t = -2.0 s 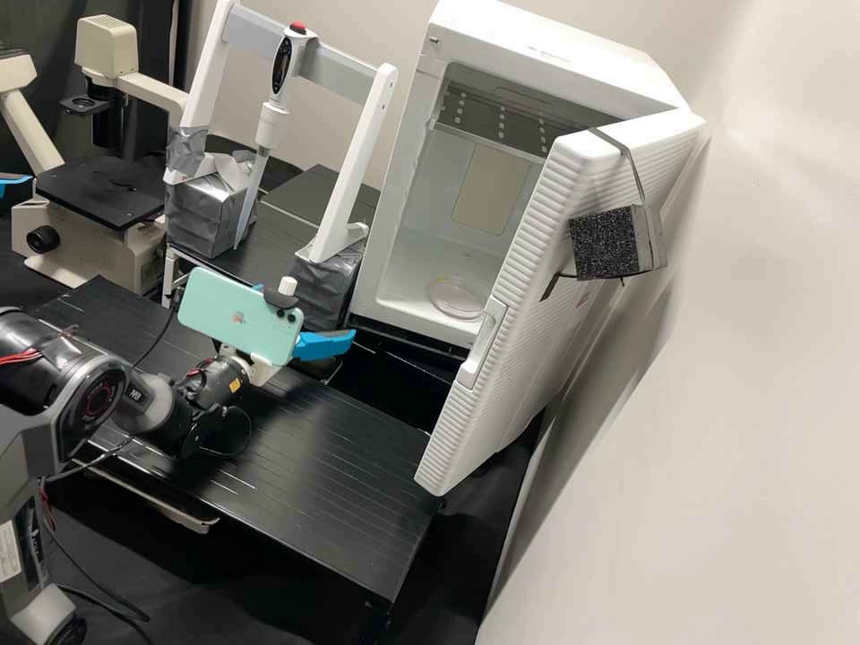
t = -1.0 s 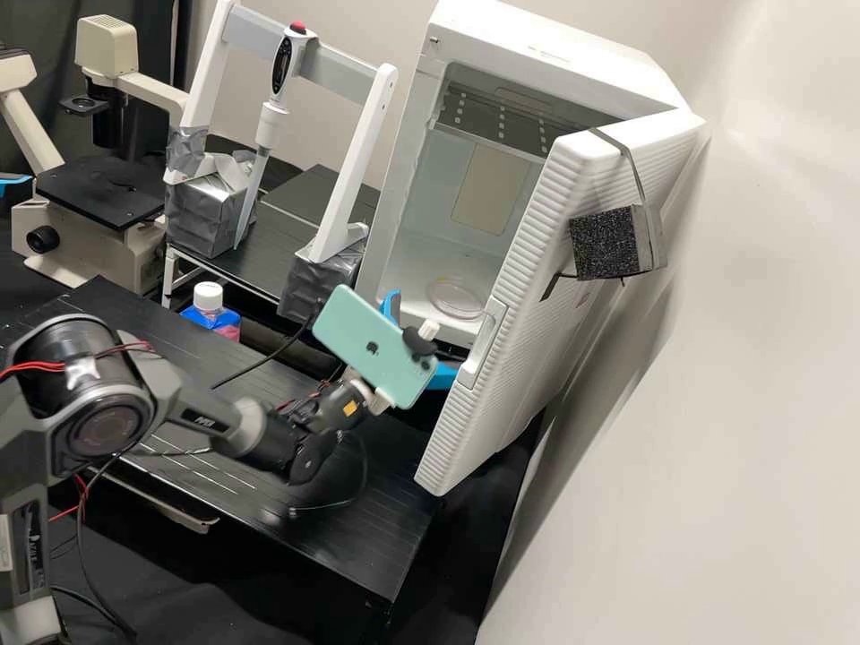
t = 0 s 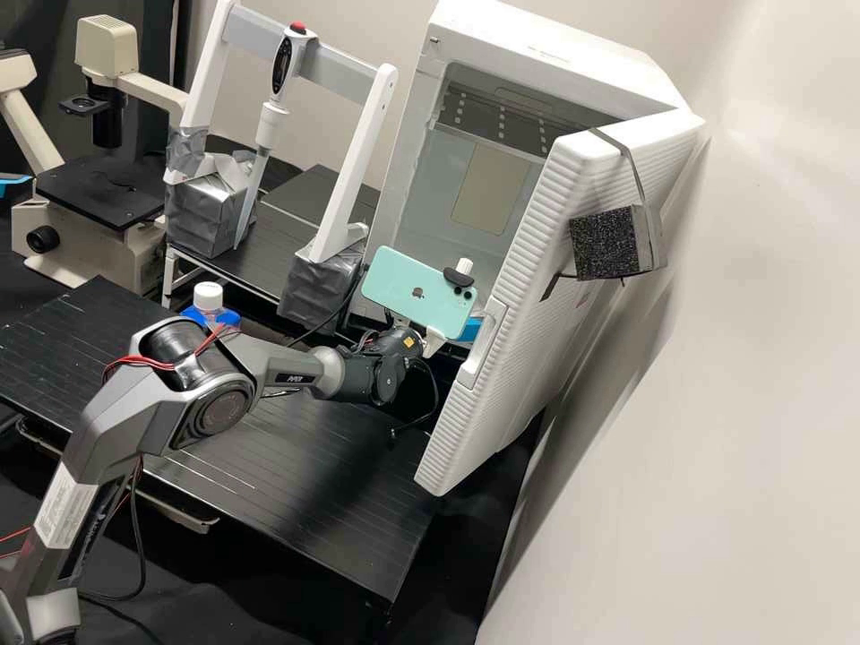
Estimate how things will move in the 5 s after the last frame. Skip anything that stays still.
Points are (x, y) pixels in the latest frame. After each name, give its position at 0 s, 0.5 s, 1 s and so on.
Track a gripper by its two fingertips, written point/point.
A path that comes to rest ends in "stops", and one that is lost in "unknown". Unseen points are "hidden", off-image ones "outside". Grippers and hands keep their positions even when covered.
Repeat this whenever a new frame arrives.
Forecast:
clear petri dish: (457, 297) (457, 297) (457, 297) (456, 297) (451, 299) (425, 305) (347, 287) (268, 269) (197, 247) (152, 215) (116, 189)
robot's right gripper: (506, 327)/(421, 278) (484, 316)/(440, 291) (484, 316)/(440, 291) (488, 312)/(443, 287) (483, 319)/(439, 294) (473, 328)/(428, 298) (449, 364)/(402, 333) (356, 337)/(302, 309) (226, 247)/(158, 236) (174, 202)/(106, 199) (161, 179)/(97, 184)

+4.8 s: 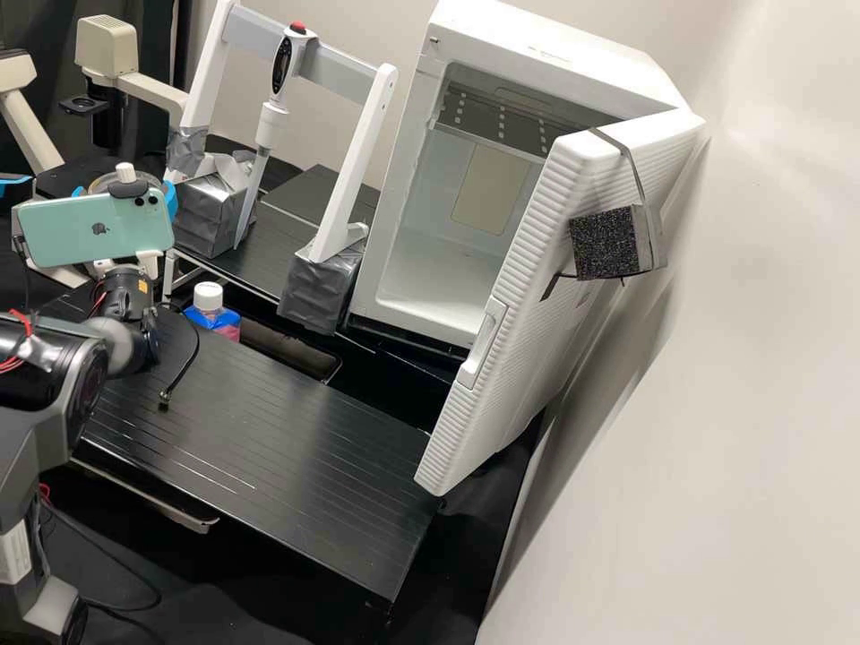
clear petri dish: (125, 195) (102, 180) hidden hidden hidden hidden hidden hidden hidden hidden hidden
robot's right gripper: (165, 188)/(100, 191) (135, 174)/(71, 179) (139, 153)/(78, 158) (143, 162)/(85, 165) (154, 162)/(96, 157) (142, 166)/(85, 163) (131, 173)/(75, 171) (133, 168)/(78, 166) (163, 173)/(59, 168) (162, 177)/(58, 172) (164, 198)/(55, 197)

